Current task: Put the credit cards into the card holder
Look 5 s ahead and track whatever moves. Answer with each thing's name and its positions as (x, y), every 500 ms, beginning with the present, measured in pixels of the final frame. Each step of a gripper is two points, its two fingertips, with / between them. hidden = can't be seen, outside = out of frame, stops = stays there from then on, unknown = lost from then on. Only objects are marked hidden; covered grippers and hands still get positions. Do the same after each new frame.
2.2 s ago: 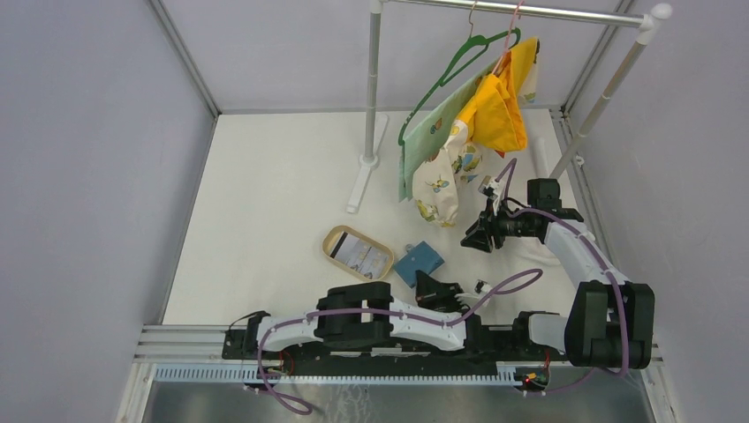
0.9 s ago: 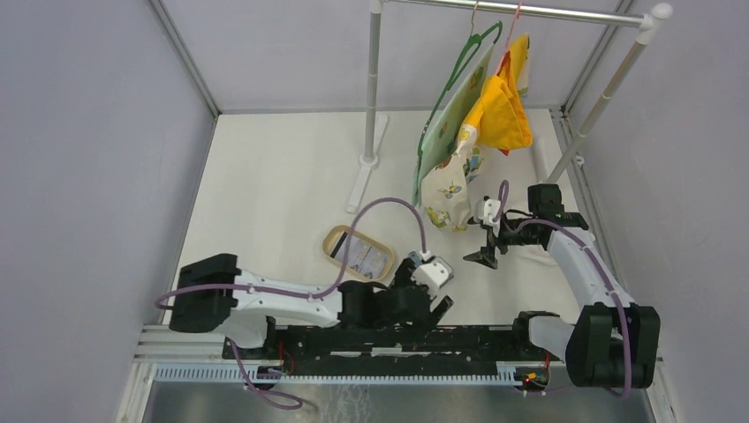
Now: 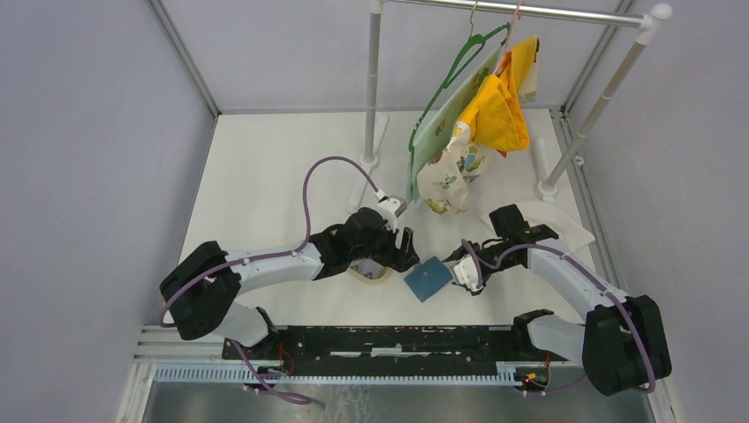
robot's left gripper: (397, 248)/(418, 259) (409, 248)/(415, 251) (409, 256)/(413, 259) (409, 255)/(412, 256) (411, 258)/(412, 258) (411, 257)/(412, 257) (411, 256)/(412, 257) (410, 255)/(412, 256) (412, 256)/(412, 256) (414, 257)/(414, 257) (421, 269)/(421, 269)
robot's right gripper: (451, 282)/(442, 262) (446, 282)/(440, 271) (444, 283)/(439, 274) stops

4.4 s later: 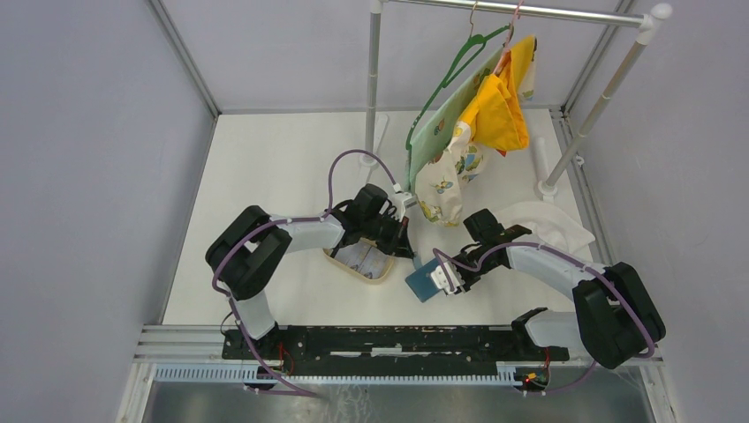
robot's left gripper: (413, 256)/(413, 256) (421, 268)/(421, 268) (423, 273)/(423, 273) (424, 276)/(424, 276) stops
robot's right gripper: (445, 286)/(440, 277) (444, 286)/(439, 277) (443, 286)/(438, 277) (443, 286)/(438, 277) (443, 286)/(438, 277) (443, 286)/(438, 277) (436, 278)/(432, 267) (432, 278)/(429, 271) stops

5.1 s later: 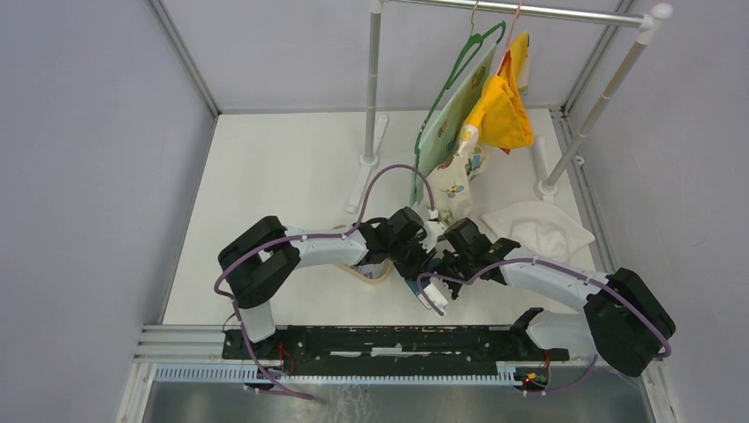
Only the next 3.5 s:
robot's left gripper: (423, 276)/(425, 279) (415, 272)/(416, 273) (423, 268)/(423, 268) (425, 271)/(425, 271) (411, 241)/(413, 242) (339, 210)/(368, 217) (297, 184)/(325, 177) (289, 179)/(320, 176)
robot's right gripper: (430, 276)/(430, 276) (431, 276)/(431, 276) (429, 277)/(429, 277) (433, 281)/(426, 273) (453, 280)/(443, 260) (483, 228)/(506, 201) (502, 166)/(539, 149) (501, 161)/(538, 145)

